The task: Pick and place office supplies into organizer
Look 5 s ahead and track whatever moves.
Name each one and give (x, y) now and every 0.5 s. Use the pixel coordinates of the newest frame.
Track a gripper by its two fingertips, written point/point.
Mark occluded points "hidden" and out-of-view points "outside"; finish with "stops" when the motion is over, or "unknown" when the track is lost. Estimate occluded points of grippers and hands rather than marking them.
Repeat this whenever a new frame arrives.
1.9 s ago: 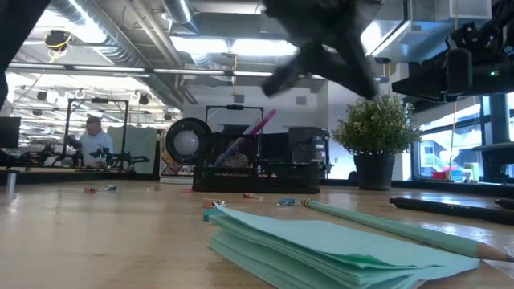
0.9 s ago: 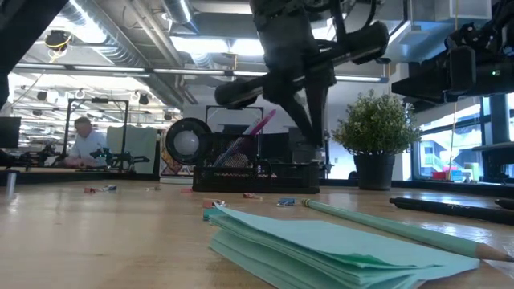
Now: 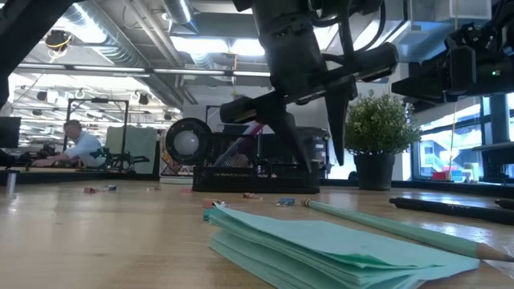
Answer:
teal pencil: (410, 230) (410, 230) (410, 230) (410, 230) (410, 230) (410, 230) (410, 230) (410, 230) (406, 229) (342, 225) (240, 218)
teal sticky note pad: (331, 251) (331, 251) (331, 251) (331, 251) (331, 251) (331, 251) (331, 251) (331, 251) (331, 251) (301, 252) (251, 254)
blue binder clip: (286, 202) (286, 202) (285, 202) (284, 202) (283, 202) (278, 202) (273, 202) stops
robot's left gripper: (310, 165)/(338, 157) (310, 165)/(339, 157) (293, 171)/(321, 166) (296, 171)/(324, 165) (295, 197)/(325, 193) (300, 203)/(329, 198) (302, 202)/(331, 197) (293, 203)/(322, 199) (279, 207)/(304, 205) (273, 210)/(282, 210) (278, 210)/(286, 210)

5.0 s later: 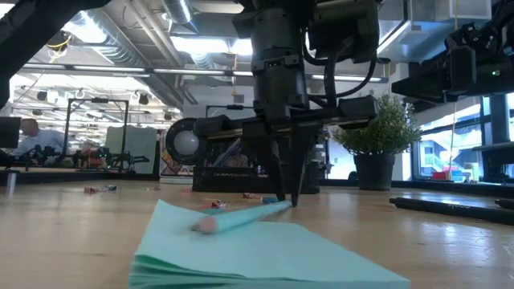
teal pencil: (240, 218) (245, 218) (245, 218) (232, 218) (222, 221) (231, 218) (231, 214) (265, 113) (256, 35) (241, 61) (244, 93)
teal sticky note pad: (251, 254) (251, 254) (251, 254) (251, 256) (242, 257) (223, 254) (214, 253) (209, 250) stops
robot's left gripper: (278, 210)/(286, 210) (277, 211)/(293, 210) (276, 211)/(292, 210) (279, 212)/(287, 211) (284, 211)/(286, 211) (302, 196)/(304, 196) (303, 193)/(306, 193) (314, 101)/(316, 100) (278, 18)/(279, 17) (269, 37)/(270, 37) (276, 62)/(277, 61)

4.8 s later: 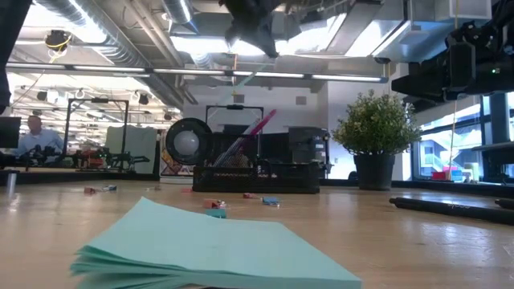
teal pencil: (243, 83) (244, 110) (241, 128) (236, 140) stops
robot's left gripper: (273, 55)/(274, 55) (274, 79)/(274, 78) (270, 101)/(270, 101) (258, 109)/(259, 109) (256, 113)/(257, 113) (255, 114)/(258, 113) (253, 67)/(256, 64) (227, 43)/(229, 38) (219, 52)/(222, 47) stops
robot's right gripper: (391, 84)/(392, 87) (391, 84)/(392, 87) (391, 85)/(392, 87) (391, 85)/(392, 87) (391, 84)/(392, 87) (391, 84)/(392, 87) (392, 74)/(392, 79) (390, 63)/(389, 70) (385, 98)/(390, 107) (380, 131)/(384, 140) (369, 126)/(375, 140)

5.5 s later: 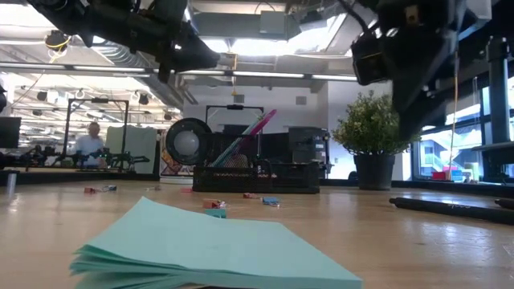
black marker: (455, 210) (455, 210) (455, 210) (455, 210) (455, 210) (455, 210) (455, 207) (427, 157) (354, 59) (277, 2) (253, 7)
robot's left gripper: (217, 64)/(220, 59) (217, 67)/(220, 61) (213, 79)/(215, 73) (213, 80)/(215, 74) (212, 80)/(215, 75) (213, 79)/(215, 73) (213, 77)/(215, 71) (213, 77)/(215, 71) (214, 75)/(216, 69) (222, 15)/(224, 7) (224, 10)/outside
robot's right gripper: (396, 110)/(401, 136) (393, 135)/(402, 146) (400, 184)/(412, 187) (393, 204)/(406, 206) (396, 210)/(409, 211) (405, 212)/(413, 211) (408, 212)/(409, 211) (370, 167)/(371, 168) (294, 26)/(295, 28) outside outside

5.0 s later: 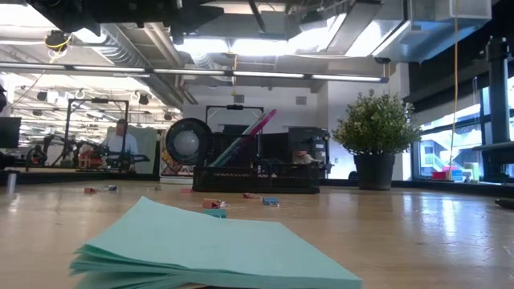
black marker: (253, 7) (244, 11) (233, 15) (227, 16) (226, 16) (226, 17) (226, 17) (225, 31) (222, 50) (229, 81) (228, 121)
robot's left gripper: (224, 10)/outside outside outside outside outside outside outside outside (226, 35)/(227, 33) (236, 59)/(237, 57) (242, 108)/(243, 107)
robot's right gripper: outside outside outside outside outside outside outside outside/(250, 7) (291, 31)/(297, 39) (315, 42)/(322, 53) (315, 44)/(323, 55)

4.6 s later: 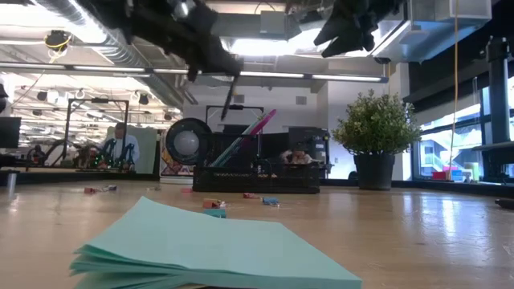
black marker: (232, 89) (227, 128) (223, 148) stops
robot's left gripper: (240, 71)/(241, 69) (240, 113)/(241, 112) (240, 130)/(242, 128) (240, 128)/(243, 125) (231, 50)/(234, 44) (228, 43)/(230, 36) stops
robot's right gripper: (315, 44)/(323, 55) (315, 44)/(323, 55) (315, 44)/(323, 55) (315, 44)/(323, 55) (325, 50)/(336, 68) (427, 95)/(453, 101) (489, 153)/outside (492, 197)/outside (496, 213)/outside (504, 214)/outside (508, 214)/outside

